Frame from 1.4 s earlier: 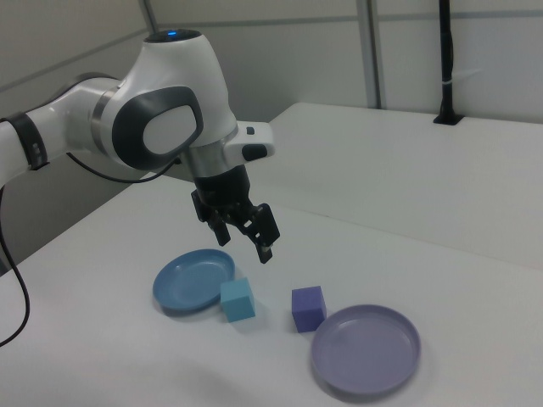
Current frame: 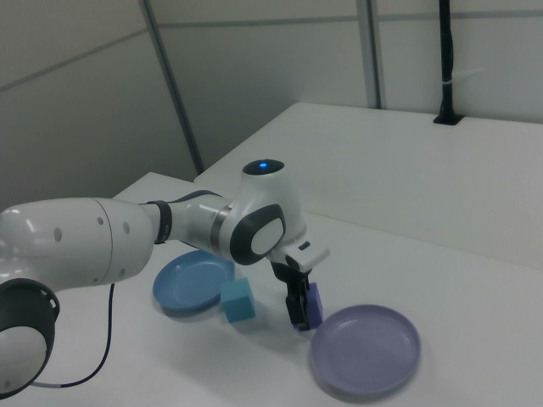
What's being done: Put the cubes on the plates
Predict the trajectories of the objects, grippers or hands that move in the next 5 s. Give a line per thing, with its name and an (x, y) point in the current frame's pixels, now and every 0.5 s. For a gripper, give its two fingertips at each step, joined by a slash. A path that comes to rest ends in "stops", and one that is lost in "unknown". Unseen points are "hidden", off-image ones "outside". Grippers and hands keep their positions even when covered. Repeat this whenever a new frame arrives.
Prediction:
purple cube: (306, 306) (305, 299) (310, 296) (316, 293) (352, 309) (359, 322) (358, 335) (358, 343) stops
gripper: (306, 331)/(308, 300) (304, 317)/(307, 286) (300, 325)/(302, 295) (307, 310)/(308, 289) (336, 310)/(339, 287) (349, 343)/(353, 314) (303, 308)/(297, 281) (258, 291)/(249, 268) (244, 297)/(239, 273) (243, 294)/(239, 270) (241, 305)/(237, 281)

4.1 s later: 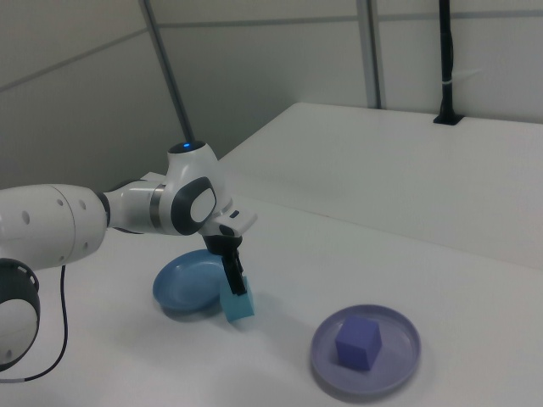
light blue cube: (237, 298) (237, 301) (237, 303) (230, 293) (217, 274) (206, 276) (197, 282) stops
gripper: (244, 298)/(240, 274) (243, 295)/(239, 270) (240, 308)/(236, 285) (247, 302)/(243, 288) (234, 268)/(220, 260) (207, 276)/(192, 270) (204, 249)/(178, 241) (225, 244)/(196, 238) (237, 254)/(203, 245) (237, 253)/(204, 239) (237, 251)/(207, 232)

